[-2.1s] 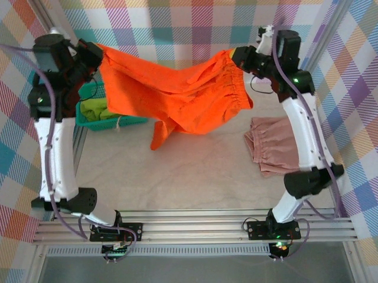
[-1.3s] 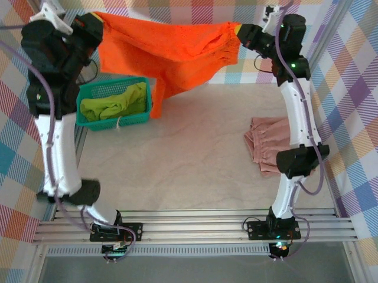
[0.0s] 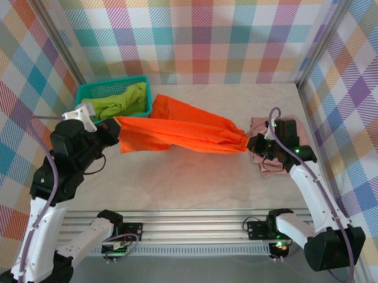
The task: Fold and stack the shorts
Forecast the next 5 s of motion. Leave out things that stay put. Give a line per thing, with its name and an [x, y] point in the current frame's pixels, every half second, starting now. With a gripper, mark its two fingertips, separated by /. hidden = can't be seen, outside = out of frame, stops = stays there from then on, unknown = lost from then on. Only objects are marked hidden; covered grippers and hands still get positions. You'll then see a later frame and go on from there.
orange shorts: [177, 129] [185, 130] [186, 126] [190, 126] [191, 126] [191, 126] [191, 127] [192, 129] [194, 136] stops
robot's left gripper: [117, 120]/[117, 120] [139, 95]/[139, 95] [154, 78]/[155, 78] [149, 93]/[165, 85] [136, 134]/[150, 125] [139, 136]/[149, 130] [145, 127]/[152, 123] [144, 136]/[144, 136] [138, 147]/[143, 143] [141, 148]/[148, 142] [145, 145]/[150, 141]
robot's right gripper: [248, 144]/[249, 144] [246, 131]/[246, 132] [246, 123]/[248, 125] [244, 108]/[253, 120] [206, 128]/[218, 136] [205, 135]/[217, 143] [205, 136]/[217, 144] [211, 144]/[224, 152] [213, 151]/[226, 158] stops

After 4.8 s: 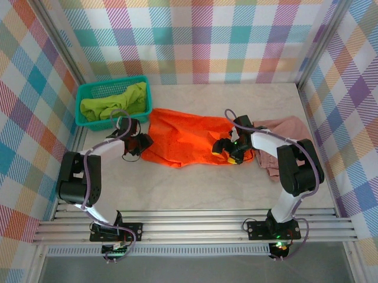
orange shorts: [194, 139] [194, 139] [193, 139] [193, 139] [193, 139] [192, 140] [191, 142] [190, 145] [186, 151] [181, 158] [178, 162]
robot's left gripper: [144, 148]/[150, 143] [146, 145]/[151, 141] [143, 149]/[149, 144] [145, 149]/[150, 146] [142, 146]/[142, 146] [134, 156]/[134, 156] [130, 144]/[146, 132] [159, 146]/[173, 136] [150, 163]/[164, 153] [136, 163]/[150, 150] [148, 136]/[163, 124]
robot's right gripper: [214, 153]/[227, 160] [214, 153]/[227, 160] [214, 153]/[227, 160] [214, 153]/[227, 160] [214, 153]/[227, 161] [213, 154]/[226, 161] [209, 141]/[223, 148] [206, 124]/[219, 131] [203, 123]/[216, 131] [197, 129]/[210, 136] [205, 147]/[218, 155]

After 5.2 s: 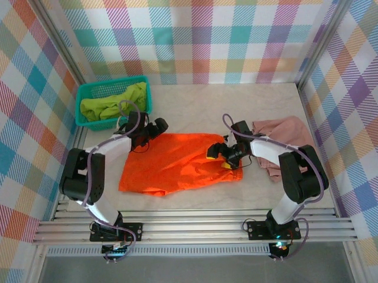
orange shorts: [178, 162] [178, 162] [178, 162] [178, 162] [177, 161] [177, 159] [184, 155] [214, 146] [209, 153] stops
robot's left gripper: [149, 136]/[164, 126] [144, 140]/[160, 130] [153, 136]/[169, 128] [149, 172]/[165, 163] [149, 170]/[165, 161] [145, 172]/[161, 163] [134, 166]/[150, 156] [141, 169]/[156, 159] [146, 168]/[161, 158] [141, 164]/[154, 152] [161, 140]/[171, 127]
robot's right gripper: [208, 157]/[221, 165] [208, 157]/[222, 164] [229, 143]/[246, 149] [228, 159]/[243, 167] [222, 160]/[233, 167] [224, 164]/[226, 165] [233, 139]/[234, 139] [252, 116]/[253, 115] [222, 126]/[223, 125] [177, 155]/[191, 147] [195, 142]/[210, 147]

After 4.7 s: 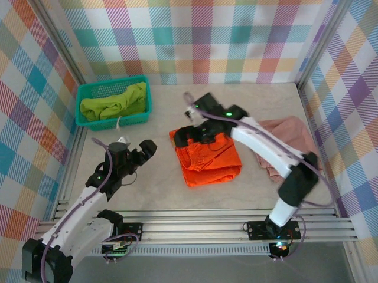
robot's left gripper: [141, 156]/[154, 145] [180, 134]/[190, 121] [189, 145]/[201, 135] [182, 146]/[195, 140] [184, 148]/[195, 144] [187, 149]/[194, 147] [189, 148]/[189, 148] [175, 135]/[175, 135] [168, 143]/[180, 139] [193, 145]/[207, 138] [189, 167]/[204, 160]
robot's right gripper: [177, 144]/[196, 141] [202, 146]/[217, 154] [210, 154]/[224, 164] [210, 155]/[224, 165] [210, 155]/[224, 165] [210, 155]/[223, 165] [209, 155]/[223, 165] [209, 155]/[223, 165] [209, 154]/[222, 164] [224, 136]/[240, 142] [226, 140]/[242, 147]

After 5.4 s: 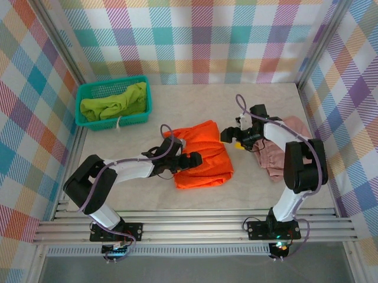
orange shorts: [198, 155] [198, 155] [198, 155] [202, 152] [224, 145] [249, 137] [264, 132] [274, 133] [279, 140] stops
robot's left gripper: [185, 166]/[200, 162] [184, 166]/[199, 162] [184, 166]/[199, 162] [174, 164]/[189, 157] [161, 157]/[177, 150] [161, 159]/[177, 151] [161, 159]/[177, 151] [161, 160]/[177, 152] [161, 162]/[178, 154] [160, 160]/[177, 152] [127, 112]/[147, 102]
robot's right gripper: [220, 141]/[234, 146] [212, 149]/[224, 152] [208, 150]/[216, 152] [212, 152]/[213, 152] [231, 129]/[232, 129] [251, 124]/[252, 124] [265, 119]/[266, 119] [286, 118]/[287, 118] [297, 125]/[298, 125] [299, 126]/[323, 120] [253, 126]/[271, 130]

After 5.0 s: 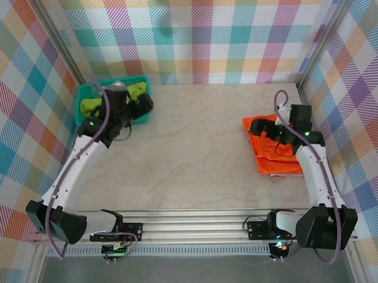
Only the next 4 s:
lime green shorts: [116, 104] [116, 104] [119, 97] [139, 82] [175, 88] [204, 130] [204, 130] [204, 128] [204, 126]
robot's left gripper: [126, 111]/[146, 101] [109, 101]/[129, 95] [122, 103]/[123, 103] [116, 50]/[116, 49] [176, 82]/[180, 80] [173, 110]/[192, 107] [184, 139]/[198, 136] [186, 133]/[195, 133] [186, 132]/[194, 132]
robot's right gripper: [252, 126]/[271, 130] [232, 139]/[249, 140] [233, 141]/[250, 142] [233, 138]/[250, 138] [233, 136]/[250, 137] [225, 145]/[242, 145] [224, 151]/[242, 152] [223, 150]/[237, 149] [227, 148]/[228, 148]

